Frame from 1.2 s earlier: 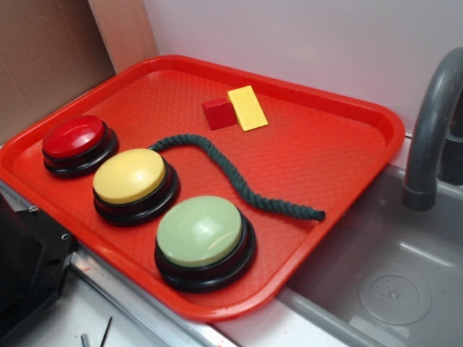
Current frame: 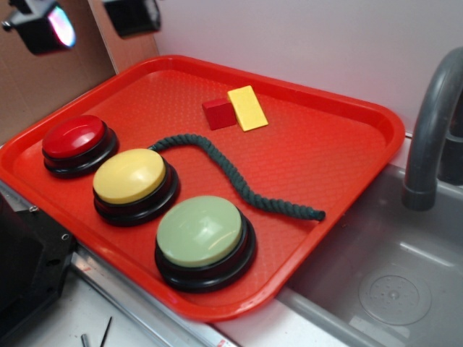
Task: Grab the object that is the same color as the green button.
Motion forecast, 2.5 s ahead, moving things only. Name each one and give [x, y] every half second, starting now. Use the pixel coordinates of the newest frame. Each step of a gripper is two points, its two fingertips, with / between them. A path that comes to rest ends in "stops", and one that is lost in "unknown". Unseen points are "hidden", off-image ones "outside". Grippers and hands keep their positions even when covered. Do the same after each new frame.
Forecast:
robot's right gripper: [64, 54]/[132, 41] [146, 113]/[209, 85] [195, 170]/[254, 148] [216, 193]/[273, 176] [231, 215]/[270, 204] [239, 211]/[259, 206]

